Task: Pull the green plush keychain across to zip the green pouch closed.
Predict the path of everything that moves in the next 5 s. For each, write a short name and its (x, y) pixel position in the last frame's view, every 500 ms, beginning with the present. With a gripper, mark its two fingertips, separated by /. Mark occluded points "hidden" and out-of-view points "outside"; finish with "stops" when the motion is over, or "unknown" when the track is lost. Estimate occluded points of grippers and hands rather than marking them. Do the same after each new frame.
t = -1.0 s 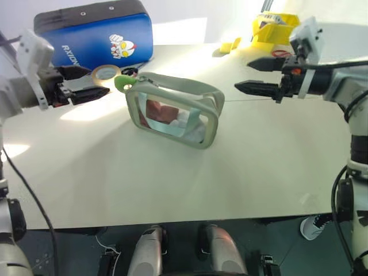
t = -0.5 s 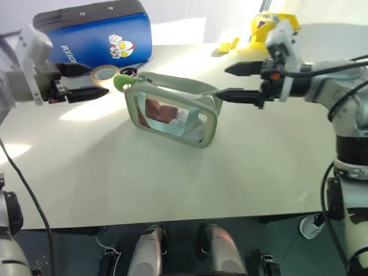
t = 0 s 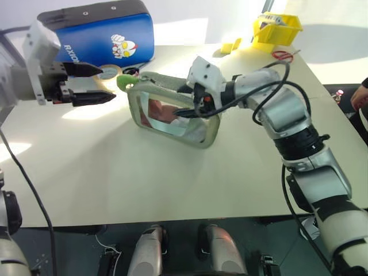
green plush keychain: (127, 82) (116, 94) (117, 96) (121, 90) (139, 80) (150, 89) (152, 89) (157, 87) (187, 75) (216, 62) (235, 83)
left gripper: (103, 71)/(116, 96) (98, 75)/(113, 101) (106, 87)/(121, 109) (118, 89)/(120, 92) (130, 74)/(133, 83) (128, 81)/(134, 98) (132, 106)/(133, 110) (132, 106)/(134, 109) (133, 106)/(135, 108) (134, 105)/(136, 108) (136, 107)/(138, 109)
right gripper: (177, 91)/(173, 113) (173, 95)/(171, 102) (173, 99)/(172, 105) (174, 99)/(173, 105) (174, 100)/(172, 105) (173, 100)/(171, 106) (172, 94)/(171, 104) (176, 67)/(174, 94) (197, 60)/(195, 78) (218, 54)/(216, 61) (240, 72)/(235, 78)

